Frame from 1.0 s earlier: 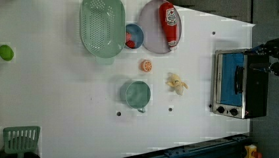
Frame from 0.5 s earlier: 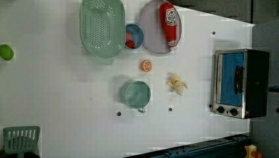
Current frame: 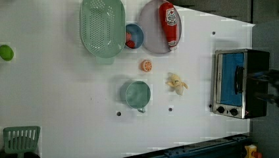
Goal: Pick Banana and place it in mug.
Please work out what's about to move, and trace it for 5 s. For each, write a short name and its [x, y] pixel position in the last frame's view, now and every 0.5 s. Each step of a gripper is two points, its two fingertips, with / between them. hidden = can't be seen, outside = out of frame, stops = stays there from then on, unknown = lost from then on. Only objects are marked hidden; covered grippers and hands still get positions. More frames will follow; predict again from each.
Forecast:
peeled toy banana: [177, 84] [177, 84] [177, 84] [177, 84] [176, 84] [182, 84] [199, 85] [238, 83] [236, 93] [179, 99] [148, 97]
black robot gripper: [248, 76]/[253, 95] [193, 91]/[207, 98] [184, 87]/[197, 92] [176, 85]/[189, 87] [173, 84]/[182, 85] [179, 84]/[183, 84] [197, 85]/[201, 86] [236, 83]/[240, 83] [234, 93]/[238, 94] [176, 99]/[180, 100] [146, 97]/[150, 98]

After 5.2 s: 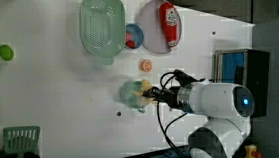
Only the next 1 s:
peeled toy banana: [144, 94] [139, 95] [134, 97]
black robot gripper: [143, 93]/[147, 95] [140, 92]/[150, 98] [138, 91]/[153, 102]

